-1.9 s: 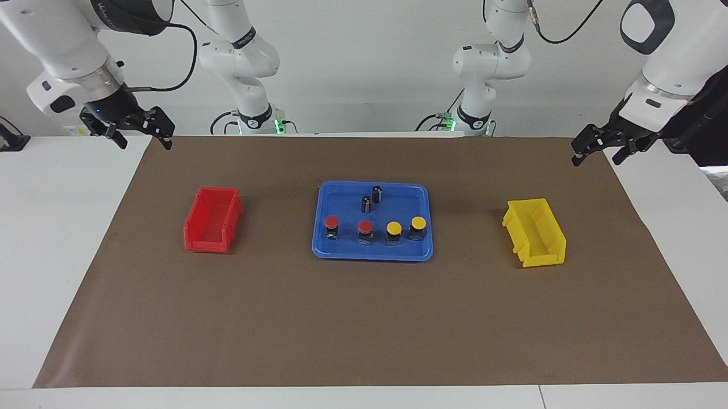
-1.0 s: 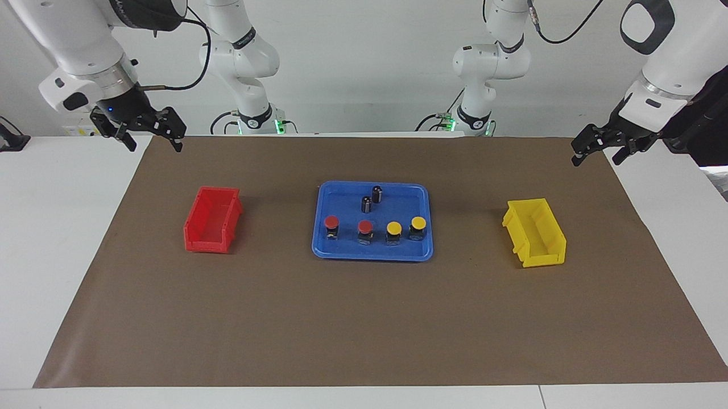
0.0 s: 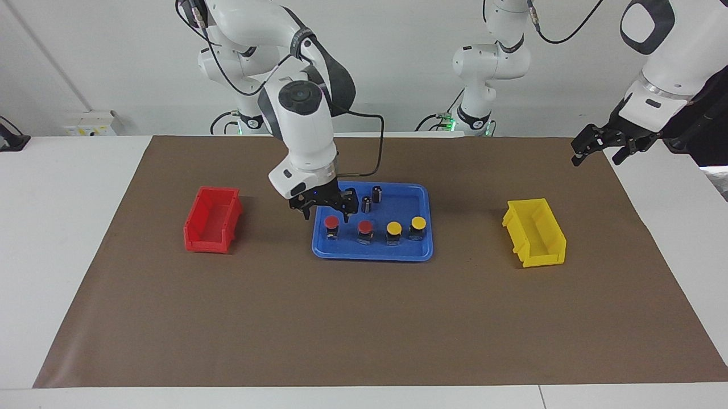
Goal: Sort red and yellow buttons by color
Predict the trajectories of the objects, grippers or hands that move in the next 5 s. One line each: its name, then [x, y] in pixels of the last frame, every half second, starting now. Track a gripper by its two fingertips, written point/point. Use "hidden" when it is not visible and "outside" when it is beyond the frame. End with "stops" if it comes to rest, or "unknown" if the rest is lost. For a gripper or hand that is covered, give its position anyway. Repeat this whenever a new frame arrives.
red push button: [331, 227] [331, 227] [331, 227] [331, 227] [331, 228] [275, 208] [210, 204] [208, 206] [213, 208] stops
yellow push button: [417, 228] [417, 228] [417, 228] [417, 228] [417, 228] [417, 228] [417, 228] [417, 228] [422, 225] [452, 211] [526, 207]
robot's left gripper: [578, 163]/[616, 161] [578, 163]/[616, 161] [578, 163]/[616, 161] [578, 163]/[616, 161] [578, 163]/[616, 161] [518, 178]/[555, 178] [409, 210]/[441, 211] [407, 225]/[434, 225] [410, 225]/[424, 225] [449, 205]/[464, 203] [525, 202]/[540, 200]
robot's right gripper: [307, 216]/[343, 219] [315, 221]/[347, 223] [316, 221]/[343, 223] [318, 223]/[342, 224] [324, 225]/[338, 226] [263, 201]/[279, 203] [199, 199]/[215, 199] [200, 199]/[215, 199] [205, 204]/[219, 204] [209, 209]/[223, 209] [207, 209]/[225, 208]

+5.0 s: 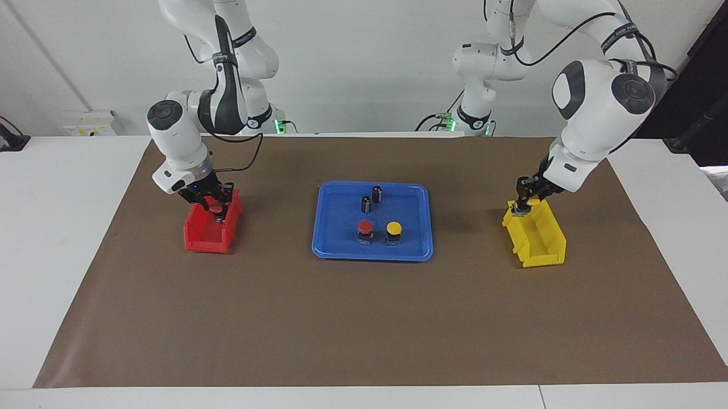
red push button: [365, 232] [365, 232] [365, 232] [365, 232] [365, 232] [365, 232] [363, 232] [330, 231] [239, 221] [197, 222] [205, 224]
yellow push button: [526, 207] [540, 213] [539, 219] [533, 220] stops
robot's left gripper: [524, 202]/[538, 200] [545, 210]/[559, 207] [536, 218]/[549, 216] [527, 218]/[545, 216] [538, 202]/[567, 200] [561, 162]/[600, 163] [555, 170]/[594, 170] [507, 197]/[544, 199] [416, 225]/[449, 226] [380, 226]/[411, 226] [382, 230]/[408, 230]
robot's right gripper: [207, 209]/[225, 208] [198, 201]/[218, 200] [257, 205]/[284, 205] [338, 226]/[364, 227] [349, 228]/[375, 229] [351, 230]/[376, 231] [354, 232]/[371, 232] [339, 231]/[354, 232] [220, 215]/[237, 216] [187, 221]/[203, 220] [195, 224]/[210, 222]

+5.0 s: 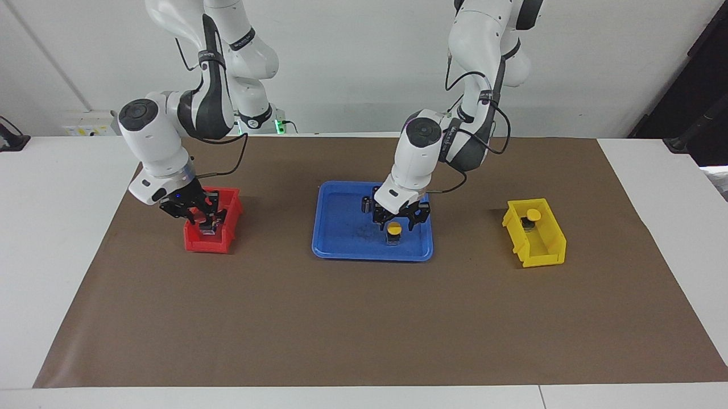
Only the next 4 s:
yellow push button: [394, 233] [410, 229] [445, 225] [525, 224] [552, 232] [546, 242] stops
robot's left gripper: [382, 229]/[408, 229] [387, 234]/[400, 232] [440, 223]/[454, 220] [525, 220]/[539, 219] [549, 230]/[564, 230] [543, 240]/[557, 240] [537, 245]/[553, 245] [539, 238]/[560, 238] [559, 208]/[593, 209]
robot's right gripper: [194, 223]/[209, 221] [199, 227]/[213, 225] [202, 229]/[216, 227] [199, 229]/[219, 226] [182, 216]/[209, 212] [150, 166]/[191, 164] [121, 147]/[162, 148] stops

